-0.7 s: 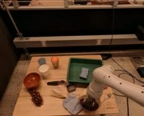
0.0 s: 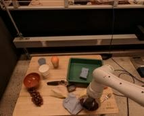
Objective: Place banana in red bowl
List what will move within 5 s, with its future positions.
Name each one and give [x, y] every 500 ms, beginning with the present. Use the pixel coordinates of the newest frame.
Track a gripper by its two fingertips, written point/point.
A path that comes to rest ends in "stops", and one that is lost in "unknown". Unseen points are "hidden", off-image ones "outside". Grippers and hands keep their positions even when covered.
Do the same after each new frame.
robot's right gripper: [97, 105]/[79, 99] [97, 105]/[79, 99] [97, 105]/[79, 99] [97, 104]/[79, 98] [84, 87]/[67, 83] [76, 82]/[59, 80] [74, 84]/[57, 85] [65, 89]/[50, 100] [62, 89]/[48, 100] [64, 90]/[50, 100] [64, 88]/[51, 100]

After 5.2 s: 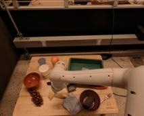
yellow banana: [58, 94] [58, 94] [58, 94] [58, 97] [58, 95] [51, 81] [41, 71] [30, 69] [27, 76] [25, 80] [26, 79]
grey cloth: [72, 104] [72, 104] [72, 104] [72, 104] [71, 103] [68, 97] [66, 94] stops
robot's right gripper: [63, 87]/[51, 99] [61, 87]/[49, 98] [62, 89]/[51, 100] [60, 94]/[55, 98] [56, 93]/[56, 93] [52, 81]/[51, 82] [40, 68]/[39, 69] [29, 67]/[28, 68] [25, 76]/[24, 76] [26, 77]/[19, 82] [31, 73]/[18, 83]

